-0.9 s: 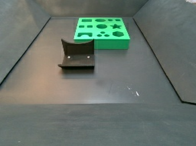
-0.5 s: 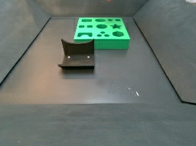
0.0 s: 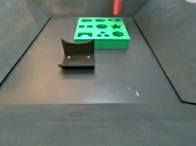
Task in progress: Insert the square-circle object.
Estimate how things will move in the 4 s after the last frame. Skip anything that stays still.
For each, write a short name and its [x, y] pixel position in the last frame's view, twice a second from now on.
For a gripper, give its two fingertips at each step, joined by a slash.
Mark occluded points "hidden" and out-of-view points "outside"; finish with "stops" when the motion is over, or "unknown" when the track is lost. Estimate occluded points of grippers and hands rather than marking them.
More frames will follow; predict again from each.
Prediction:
red square-circle peg: [118, 4] [118, 8] [117, 9] [115, 9] [114, 9] [115, 9] [115, 12] [115, 16] [115, 18]
robot gripper: outside [122, 5]/[117, 4] [121, 8]/[117, 6] [118, 9]/[117, 7] [118, 9]/[117, 6] [118, 9]/[117, 6] [117, 12]/[117, 10] [117, 16]/[116, 14] [117, 18]/[116, 16]

